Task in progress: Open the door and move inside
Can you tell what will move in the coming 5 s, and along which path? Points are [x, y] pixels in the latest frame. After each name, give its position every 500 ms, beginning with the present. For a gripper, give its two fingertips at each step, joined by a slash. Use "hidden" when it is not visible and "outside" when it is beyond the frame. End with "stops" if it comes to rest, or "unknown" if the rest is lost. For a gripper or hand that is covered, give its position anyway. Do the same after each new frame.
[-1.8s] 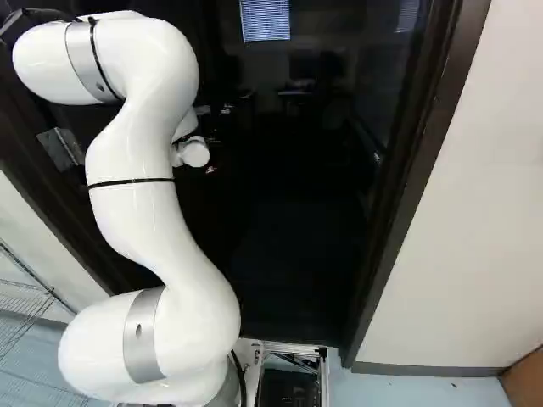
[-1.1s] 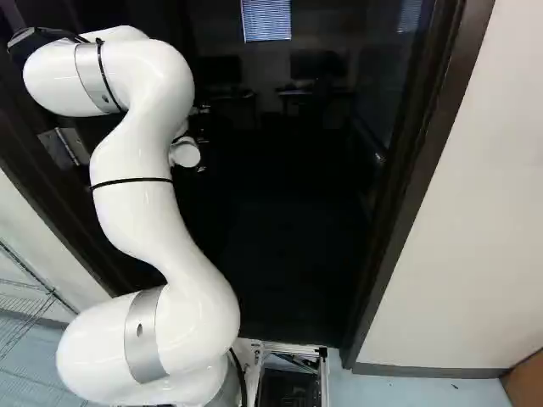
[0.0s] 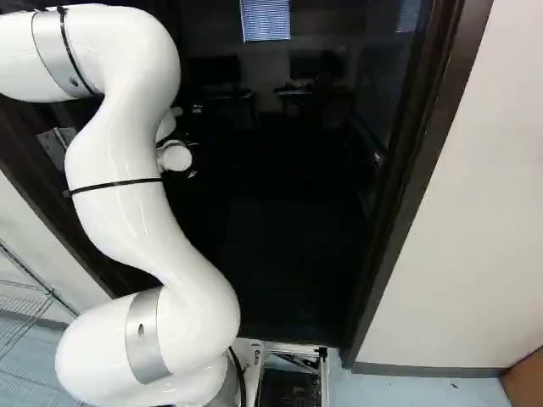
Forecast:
dark brown door: [133, 137] [131, 137] [120, 135] [116, 135] stops
black robot gripper: [197, 131]/[198, 144] [194, 131]/[195, 144] [184, 131]/[186, 144] [182, 131]/[185, 144] [192, 133]/[194, 146] [200, 135]/[201, 149] [206, 138]/[207, 153] [210, 142]/[211, 158] [214, 147]/[214, 164] [217, 151]/[217, 169] [219, 153]/[218, 170]

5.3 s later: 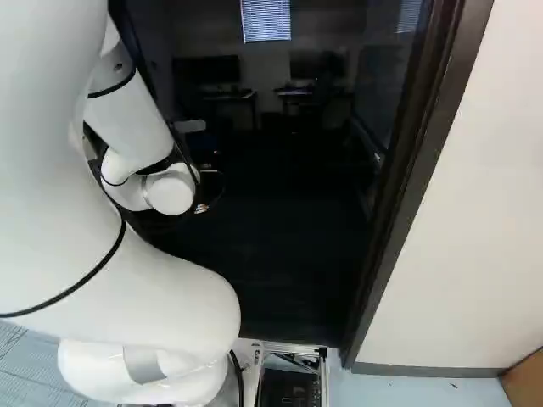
dark brown door: [115, 135] [103, 136] [91, 138] [87, 142] [75, 153] [59, 168] hidden hidden hidden hidden hidden

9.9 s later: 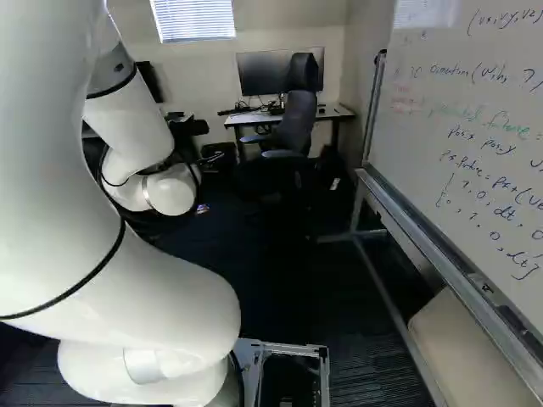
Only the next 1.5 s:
black robot gripper: [223, 154]/[219, 171] [235, 161]/[231, 179] [253, 174]/[249, 194] [266, 185]/[262, 208]

